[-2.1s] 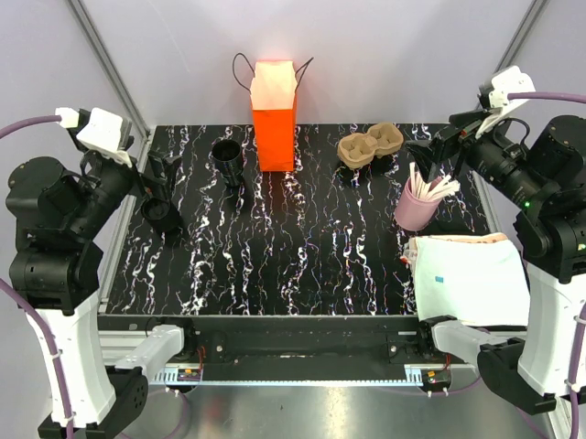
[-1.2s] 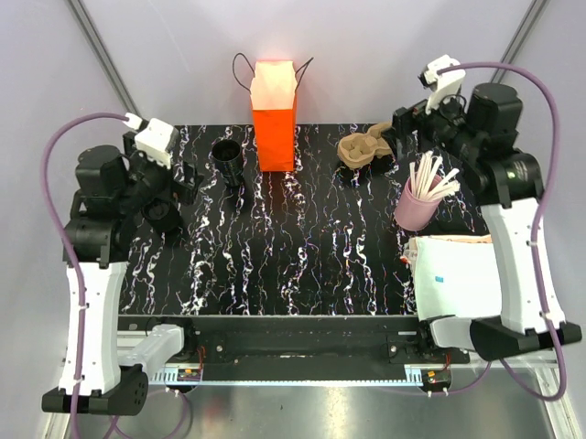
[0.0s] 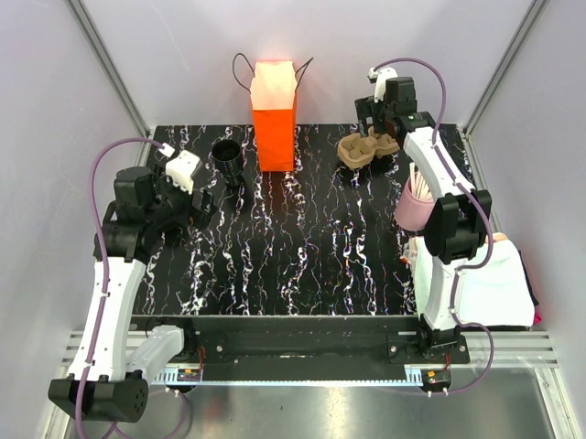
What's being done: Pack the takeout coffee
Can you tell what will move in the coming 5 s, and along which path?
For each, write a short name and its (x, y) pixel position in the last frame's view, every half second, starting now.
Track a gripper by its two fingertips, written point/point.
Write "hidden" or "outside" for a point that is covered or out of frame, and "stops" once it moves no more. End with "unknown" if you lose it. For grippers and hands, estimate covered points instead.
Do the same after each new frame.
robot's right gripper: (364, 127)/(391, 119) (360, 125)/(387, 117) (367, 129)/(393, 121) (365, 139)/(389, 131) (363, 147)/(384, 139) (363, 150)/(382, 143) (362, 148)/(378, 141) (363, 150)/(376, 145) (364, 149)/(375, 144) (364, 147)/(375, 143) (364, 140)/(378, 135)

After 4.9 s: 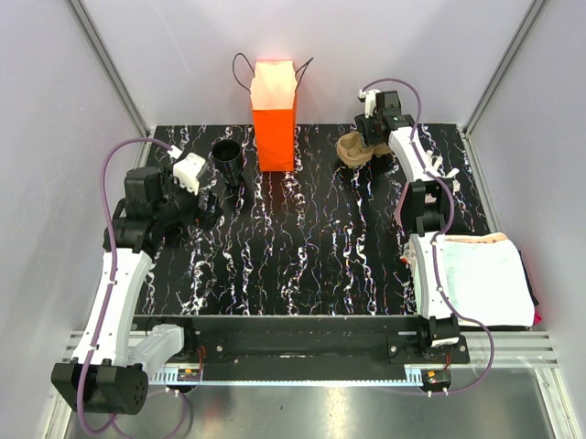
robot's right gripper: (363, 143)/(377, 138) (364, 138)/(379, 133) (363, 139)/(377, 133) (364, 141)/(378, 136) (362, 141)/(376, 136) (363, 142)/(376, 137) (365, 141)/(374, 138) (365, 141)/(374, 138) (367, 135)/(375, 131) (365, 133)/(373, 130) (349, 142)/(366, 134)

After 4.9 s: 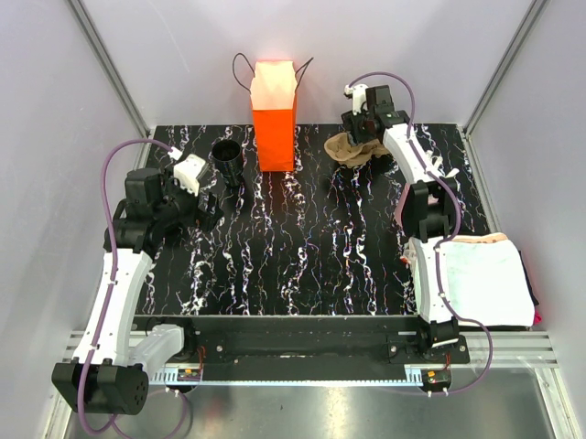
brown pulp cup carrier: (359, 141) (358, 142) (359, 142) (360, 143) (371, 111) (394, 111) (412, 120) (410, 123) (408, 126) (406, 128) (404, 129)
robot's left gripper: (195, 196)/(223, 211) (195, 196)/(223, 211) (195, 196)/(223, 211) (195, 196)/(223, 211) (209, 166)/(235, 189) (251, 112)/(271, 141) (278, 86)/(293, 116) (284, 106)/(293, 133) (278, 107)/(286, 128) (281, 114)/(284, 121) (287, 124)/(287, 124)
robot's right gripper: (350, 141)/(365, 135) (348, 143)/(366, 134) (350, 149)/(365, 141) (353, 149)/(363, 144) (363, 121)/(374, 115) (390, 107)/(404, 100) (407, 131)/(422, 124) (403, 136)/(418, 129) (400, 139)/(415, 132) (397, 142)/(412, 135) (393, 143)/(408, 136)

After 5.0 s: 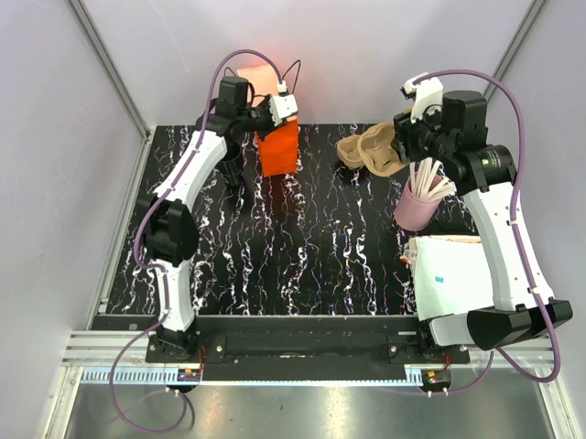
orange paper bag: (271, 120) (290, 153) (298, 190) (293, 210) (292, 213) (292, 213) (292, 214) (289, 217) (287, 219) stops
brown pulp cup carrier: (404, 129) (403, 126) (404, 109) (375, 109) (353, 117) (325, 140) (304, 167) (294, 185) (292, 190) (291, 189) (289, 197)
robot's left gripper: (287, 124)/(287, 124) (298, 144)/(298, 144) (306, 217)/(306, 217) (291, 227)/(290, 228) (280, 182)/(277, 216) (226, 141)/(250, 173) (220, 131)/(249, 156) (222, 136)/(251, 159) (228, 140)/(246, 155) stops
robot's right gripper: (393, 143)/(408, 136) (395, 136)/(411, 129) (399, 112)/(416, 104) (366, 112)/(381, 101) (344, 120)/(357, 108) (318, 141)/(328, 126) (303, 176)/(310, 161) (295, 188)/(301, 173) (291, 187)/(297, 171) (291, 194)/(296, 178) (287, 204)/(292, 187)

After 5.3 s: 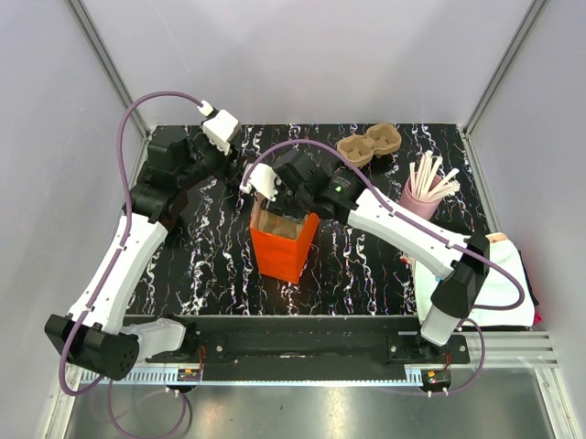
orange paper bag: (286, 222) (285, 226) (284, 227) (282, 225) (282, 225) (282, 225) (282, 225) (282, 225) (281, 223) (278, 216) (277, 209)
brown pulp cup carrier: (288, 201) (287, 210) (287, 218) (287, 224) (287, 231) (287, 234) (287, 234) (287, 234) (285, 233) (282, 228) (280, 224)
robot's left gripper: (232, 143)/(246, 154) (232, 144)/(245, 154) (233, 145)/(245, 155) (232, 147)/(245, 156) (233, 147)/(245, 156) (234, 147)/(246, 157) (234, 147)/(246, 157) (234, 147)/(247, 157) (238, 145)/(247, 153) (254, 135)/(258, 139) (257, 129)/(261, 133)
robot's right gripper: (286, 209)/(291, 193) (287, 217)/(292, 201) (285, 225)/(290, 210) (287, 229)/(293, 213) (283, 231)/(293, 205) (278, 203)/(291, 171) (289, 204)/(304, 171) (294, 206)/(308, 171) (322, 195)/(338, 154) (331, 216)/(342, 178) (313, 197)/(323, 165)

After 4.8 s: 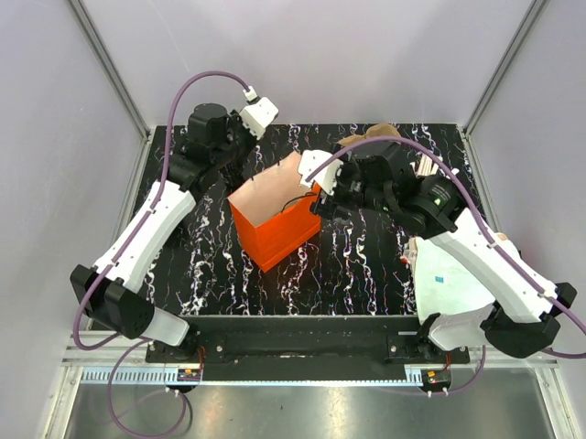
orange paper bag: (277, 211) (277, 205) (285, 185) (292, 158) (297, 141) (299, 137) stops
brown pulp cup carrier: (279, 226) (280, 220) (287, 202) (291, 177) (295, 160) (298, 155) stops
robot's left gripper: (256, 132)/(260, 136) (260, 124)/(263, 128) (265, 103)/(268, 106) (269, 78)/(273, 81) (278, 65)/(281, 68) (262, 49)/(288, 65) (175, 41)/(214, 57) (180, 107)/(210, 119) (197, 124)/(219, 132) (206, 139)/(220, 145) (211, 143)/(219, 146)
robot's right gripper: (323, 203)/(335, 168) (304, 186)/(306, 178) (313, 138)/(314, 138) (330, 108)/(330, 108) (339, 96)/(339, 96) (344, 98)/(345, 97) (339, 129)/(366, 102) (345, 173)/(368, 144) (344, 198)/(363, 171) stops

